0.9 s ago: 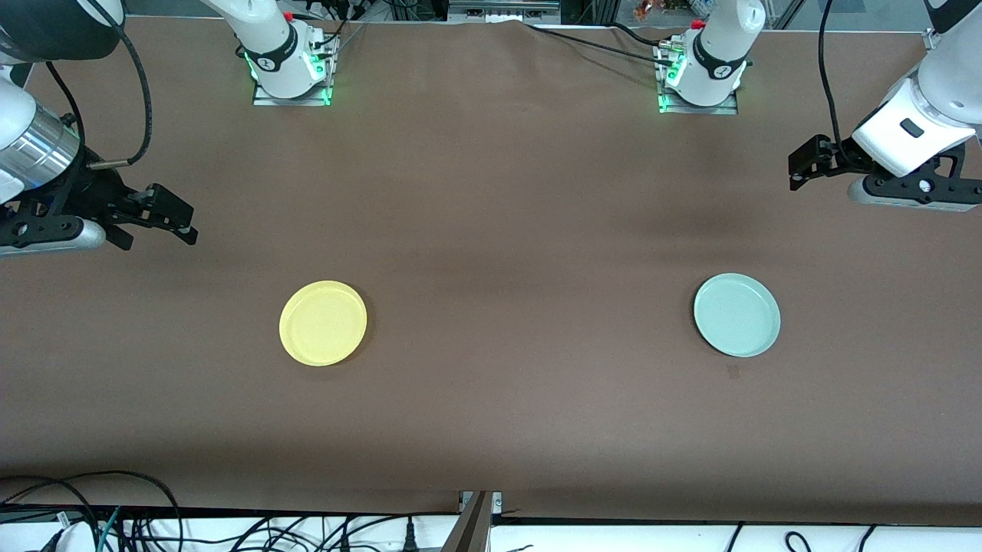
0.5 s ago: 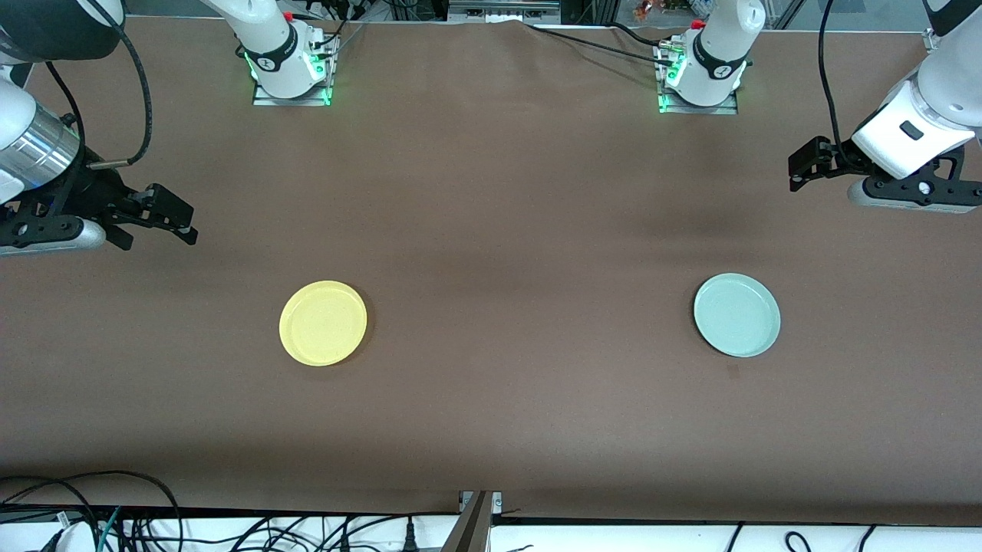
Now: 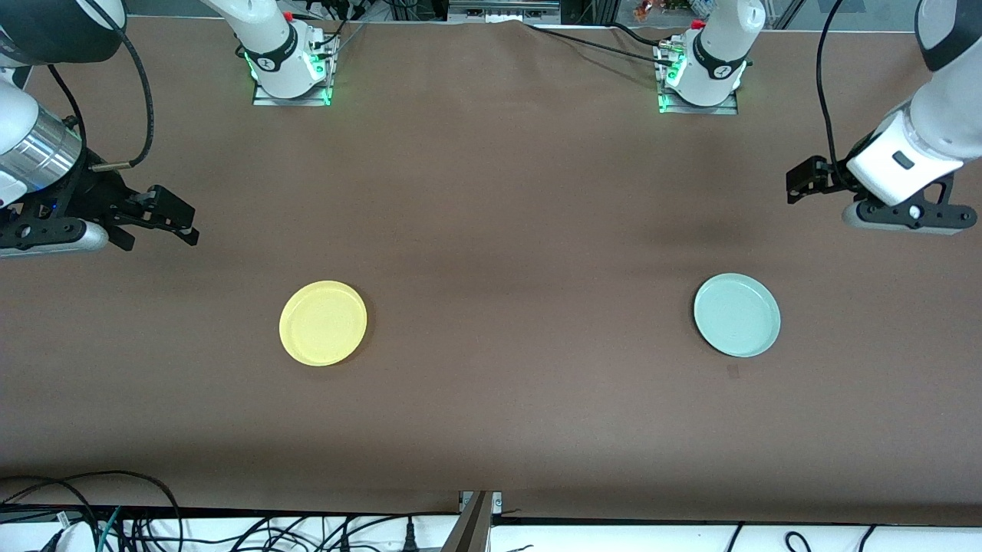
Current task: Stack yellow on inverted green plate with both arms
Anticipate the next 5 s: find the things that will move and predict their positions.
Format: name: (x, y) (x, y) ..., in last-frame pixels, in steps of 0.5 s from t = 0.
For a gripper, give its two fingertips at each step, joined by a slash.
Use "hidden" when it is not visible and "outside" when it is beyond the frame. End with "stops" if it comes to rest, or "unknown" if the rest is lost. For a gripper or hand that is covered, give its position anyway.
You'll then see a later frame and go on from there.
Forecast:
pale green plate: (736, 314) (736, 314) (736, 314) (736, 314) (736, 314) (735, 314) (729, 313) (715, 307) (694, 309) (653, 306) (608, 289)
robot's left gripper: (791, 198)/(852, 202) (777, 246)/(831, 249) (765, 299)/(811, 310) (762, 321)/(800, 346) (759, 326)/(788, 348) (764, 335)/(770, 340) (766, 341)/(767, 342) (744, 337)/(745, 338) (712, 335)/(713, 336) (660, 320)/(661, 321) (606, 287)/(606, 287)
robot's right gripper: (134, 245)/(193, 240) (142, 251)/(200, 246) (144, 253)/(202, 248) (154, 252)/(212, 246) (155, 252)/(213, 246) (155, 252)/(213, 246) (155, 252)/(212, 246) (156, 254)/(214, 248) (168, 268)/(223, 264) (172, 293)/(222, 288) (231, 331)/(272, 328)

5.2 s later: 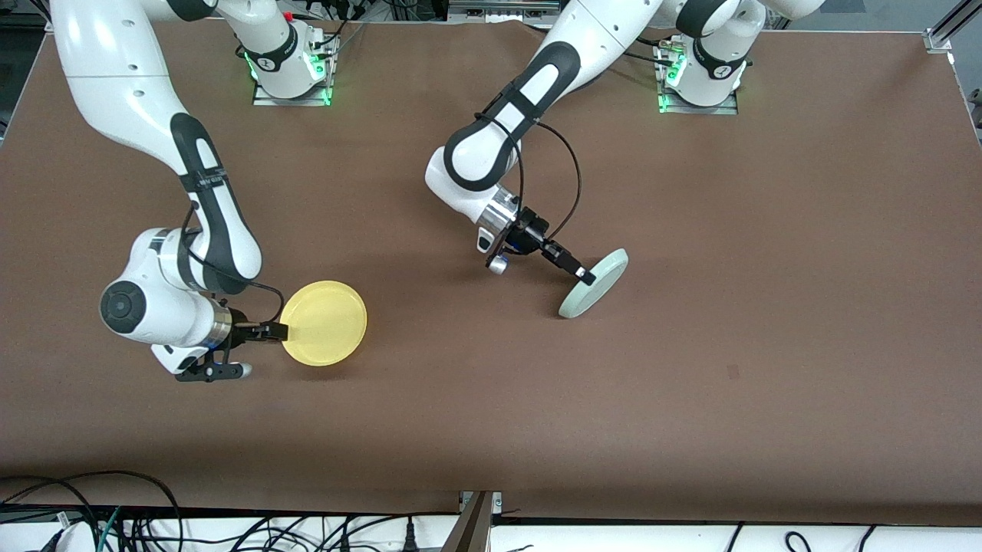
yellow plate: (322, 322) (322, 322) (321, 326) (319, 335) (362, 337) (504, 290) (547, 276) (561, 272) stops
pale green plate: (594, 284) (585, 280) (561, 276) (554, 279) stops
robot's left gripper: (595, 281)/(596, 281) (579, 275)/(580, 275) (510, 267)/(534, 272) (522, 309)/(570, 310) (639, 301)/(697, 301) (762, 246)/(828, 246) (810, 228)/(872, 232) (830, 206)/(892, 206) (818, 203)/(880, 206) stops
robot's right gripper: (243, 337)/(282, 335) (259, 335)/(294, 333) (276, 334)/(285, 333) (277, 337)/(279, 337) (316, 336)/(317, 336) (465, 287)/(466, 287) (518, 251)/(519, 252) (520, 259)/(522, 259) (486, 275)/(516, 283) (354, 265)/(402, 276) (152, 190)/(206, 196)

